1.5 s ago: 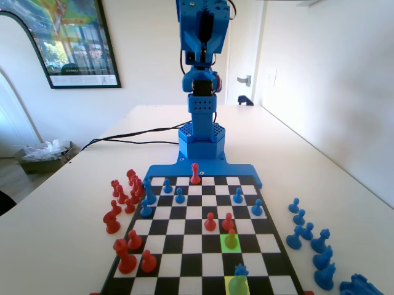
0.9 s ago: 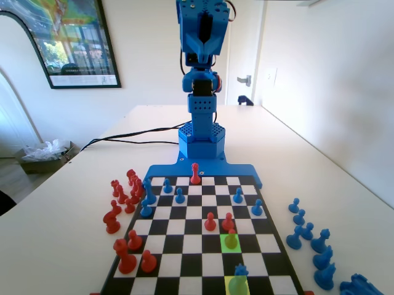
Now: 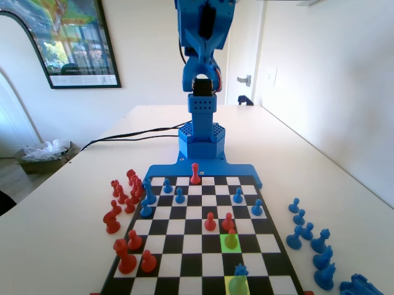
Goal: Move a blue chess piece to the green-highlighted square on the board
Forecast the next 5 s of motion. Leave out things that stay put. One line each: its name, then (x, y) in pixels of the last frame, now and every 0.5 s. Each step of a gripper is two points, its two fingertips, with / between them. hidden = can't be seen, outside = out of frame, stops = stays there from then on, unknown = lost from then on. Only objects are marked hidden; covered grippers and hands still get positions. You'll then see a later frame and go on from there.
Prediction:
gripper: (199, 84)/(199, 84) (199, 109)/(200, 109) (205, 160)/(205, 160) (220, 210)/(222, 210) (228, 228)/(236, 228) (233, 238)/(241, 237) (230, 239)/(239, 238) (227, 241)/(235, 241) (226, 244)/(233, 243) (226, 246)/(233, 245) (223, 250)/(231, 249)

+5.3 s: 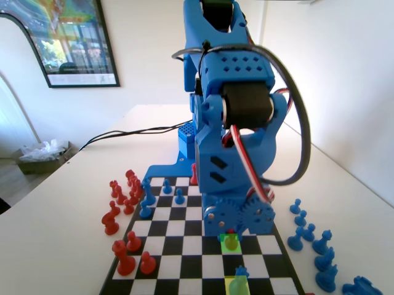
red pawn: (231, 240) (231, 240) (226, 237) (179, 209) (97, 161) (88, 167) (101, 187) (111, 195) (111, 199) stops
gripper: (223, 249)/(230, 248) (226, 249)/(228, 248) (220, 247)/(222, 246) (149, 206)/(151, 206) (95, 170)/(95, 171) (87, 174)/(88, 175) (100, 200)/(100, 201) (110, 204)/(111, 205) (108, 206)/(109, 207) (109, 207)/(113, 211) (106, 185)/(107, 186)

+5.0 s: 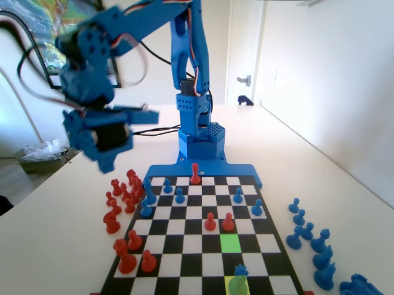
gripper: (106, 185)/(107, 186) (167, 178)/(168, 178) (230, 187)/(231, 187) (241, 218)/(242, 218) (233, 259)/(234, 259) (237, 286)/(261, 286) (232, 286)/(253, 286) (232, 293)/(253, 293) (242, 294)/(262, 293) (238, 294)/(253, 294) outside

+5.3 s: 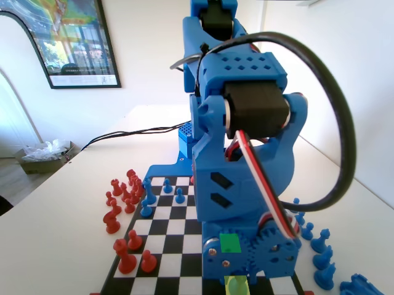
blue queen: (239, 281) (239, 281) (236, 267) (230, 236) stops
gripper: outside outside (230, 268)/(235, 268) (228, 243)/(232, 242) (226, 242)/(230, 241) (230, 244)/(234, 244) (230, 246)/(235, 246) (230, 249)/(242, 248) (222, 244)/(230, 243) (204, 152)/(205, 152) (200, 58)/(200, 58)

